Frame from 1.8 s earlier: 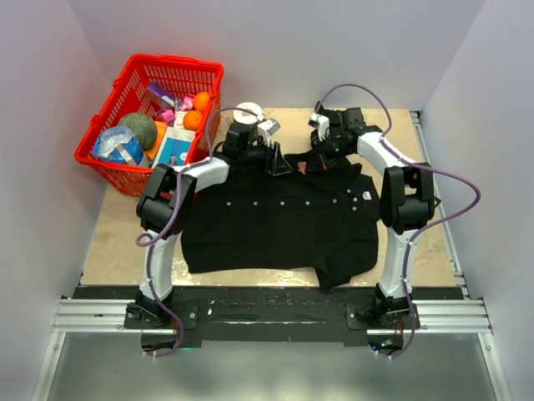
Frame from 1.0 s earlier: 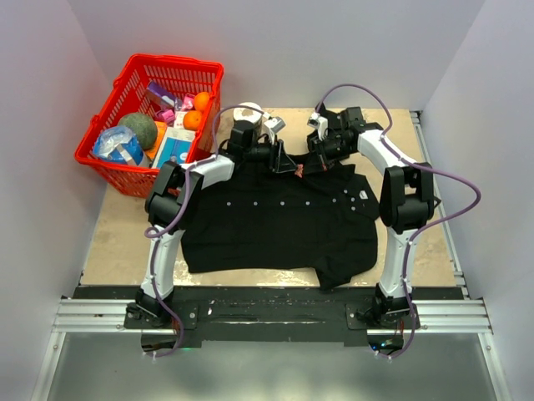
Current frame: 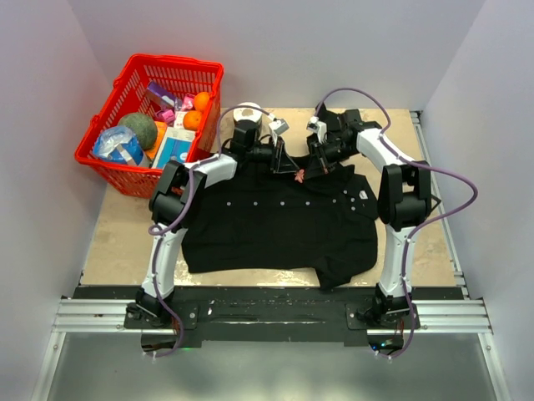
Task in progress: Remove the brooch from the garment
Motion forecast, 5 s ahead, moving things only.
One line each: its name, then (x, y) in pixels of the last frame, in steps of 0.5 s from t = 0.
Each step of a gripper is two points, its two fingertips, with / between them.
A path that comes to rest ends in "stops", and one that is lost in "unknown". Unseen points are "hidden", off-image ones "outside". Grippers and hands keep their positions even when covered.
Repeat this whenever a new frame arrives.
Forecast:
leaf-shaped brooch: (300, 175) (300, 178) (299, 180) (299, 190) (299, 190) (299, 190) hidden (299, 193) stops
robot's left gripper: (299, 169)/(300, 169) (299, 172)/(299, 173) (298, 176)/(298, 176) (296, 175)/(296, 175) (280, 193)/(280, 194) (282, 187)/(283, 188) (281, 188)/(282, 188) (290, 184)/(292, 187) (298, 193)/(299, 197) (298, 201)/(300, 205) (285, 193)/(287, 196)
robot's right gripper: (304, 177)/(304, 177) (304, 179)/(304, 179) (303, 178)/(306, 177) (305, 177)/(309, 174) (301, 182)/(303, 180) (299, 186)/(300, 185) (299, 204)/(300, 202) (306, 175)/(308, 174) (306, 181)/(308, 180) (306, 182)/(309, 181) (303, 190)/(306, 186)

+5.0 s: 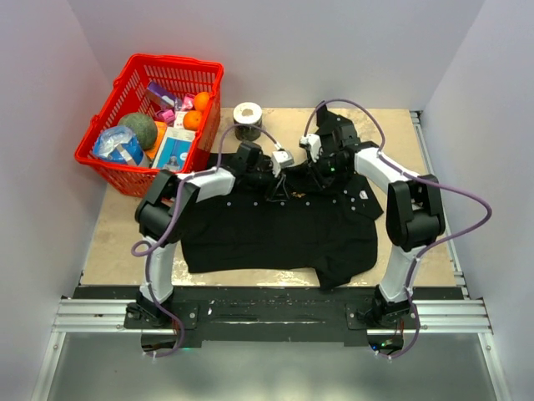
leaf-shaped brooch: (299, 195) hidden hidden hidden hidden hidden hidden (306, 165) (295, 202) (294, 196) (295, 194)
robot's left gripper: (287, 194)/(289, 198) (267, 185)/(270, 188) (264, 191)/(267, 194) (264, 191)/(267, 194) (264, 192)/(266, 195) (258, 194)/(261, 197) (258, 194)/(262, 197) (269, 189)/(272, 193) (292, 191)/(294, 199) stops
robot's right gripper: (304, 190)/(307, 186) (293, 205)/(295, 197) (295, 190)/(297, 184) (295, 188)/(297, 181) (294, 191)/(295, 184) (296, 192)/(297, 186) (297, 193)/(298, 190) (305, 162)/(305, 162) (295, 198)/(295, 198) (296, 191)/(296, 191) (296, 189)/(296, 189)

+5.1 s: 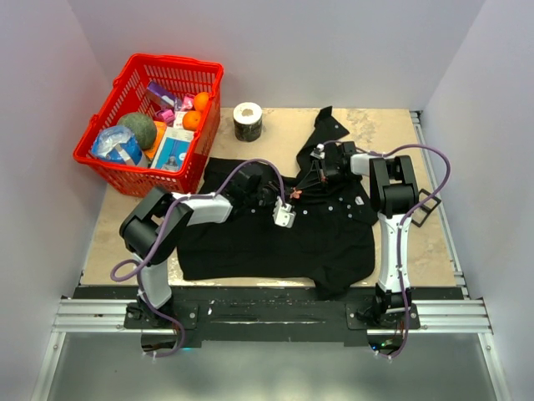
robot's right gripper: (296, 189)/(296, 189) (296, 190)/(296, 190) (296, 191)/(296, 191) (296, 191)/(296, 191) (295, 187)/(296, 190) (310, 166)/(312, 166) (305, 193)/(307, 188) (299, 202)/(300, 197) (296, 199)/(297, 197) (294, 196)/(295, 195) (293, 197)/(294, 196)

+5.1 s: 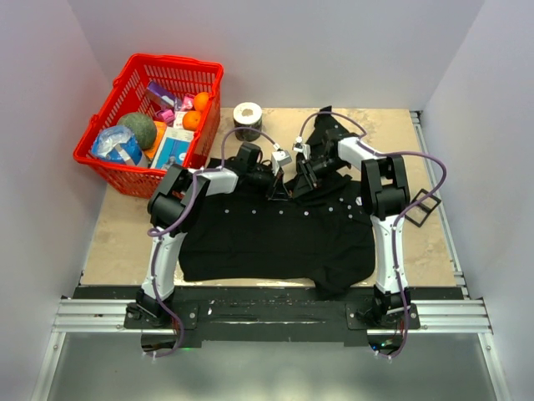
leaf-shaped brooch: (290, 193) (295, 193) (296, 191) (297, 181) (294, 168) (285, 175) (281, 188) (280, 203) (283, 212) (287, 206) (289, 206)
robot's left gripper: (291, 198)/(291, 198) (292, 197)/(292, 197) (292, 193)/(292, 193) (295, 185)/(295, 185) (288, 170)/(288, 170) (279, 179)/(279, 179) (275, 188)/(275, 188) (274, 205)/(274, 205) (277, 216)/(277, 216) (283, 208)/(283, 208) (284, 209)/(284, 209)
robot's right gripper: (292, 197)/(295, 196) (299, 196)/(300, 192) (305, 198)/(305, 197) (302, 201)/(302, 201) (312, 177)/(312, 177) (318, 158)/(323, 156) (335, 152)/(341, 151) (331, 149)/(341, 144) (313, 203)/(317, 194) (299, 204)/(301, 193) (296, 213)/(295, 204)

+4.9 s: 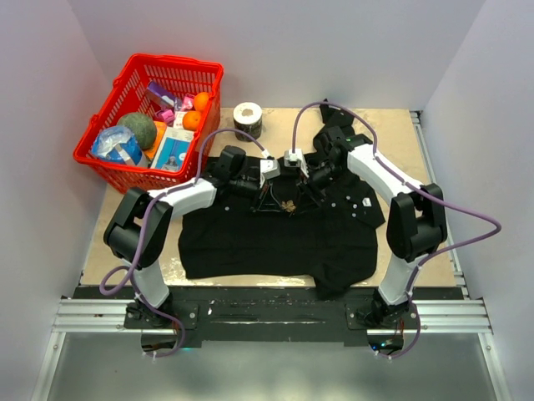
robot's left gripper: (284, 209)/(284, 209) (284, 209)/(284, 209) (284, 208)/(284, 208) (285, 207)/(285, 207) (285, 204)/(285, 204) stops
robot's right gripper: (296, 212)/(295, 203) (293, 209)/(293, 203) (291, 208)/(292, 202) (289, 203)/(290, 199) (290, 198)/(291, 195) (291, 190)/(293, 187) (297, 174)/(300, 170) (306, 171)/(308, 167) (292, 194)/(294, 187) (288, 196)/(289, 192) (286, 196)/(287, 194)

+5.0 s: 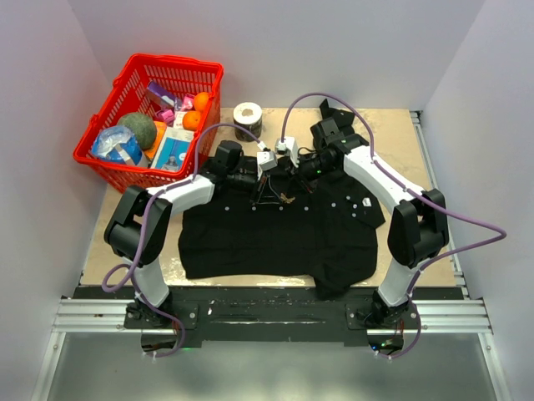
leaf-shaped brooch: (287, 199) (287, 199) (287, 199) (291, 197) (310, 189) hidden hidden hidden hidden hidden hidden
black buttoned shirt: (285, 217) (285, 217) (285, 217) (285, 217) (285, 217) (285, 214) (288, 200) (286, 206) stops
robot's left gripper: (283, 201)/(283, 201) (283, 201)/(283, 201) (283, 201)/(283, 201) (283, 198)/(283, 203) (278, 190)/(281, 201) (263, 193)/(270, 202) (263, 174)/(269, 182) (265, 175)/(270, 184) stops
robot's right gripper: (286, 196)/(287, 194) (286, 196)/(287, 193) (286, 195)/(287, 194) (287, 193)/(287, 193) (331, 180)/(332, 180) (389, 181)/(389, 181) (405, 192)/(405, 192) (399, 203)/(400, 203) (414, 199)/(414, 199) (420, 200)/(420, 200) (420, 203)/(420, 203)

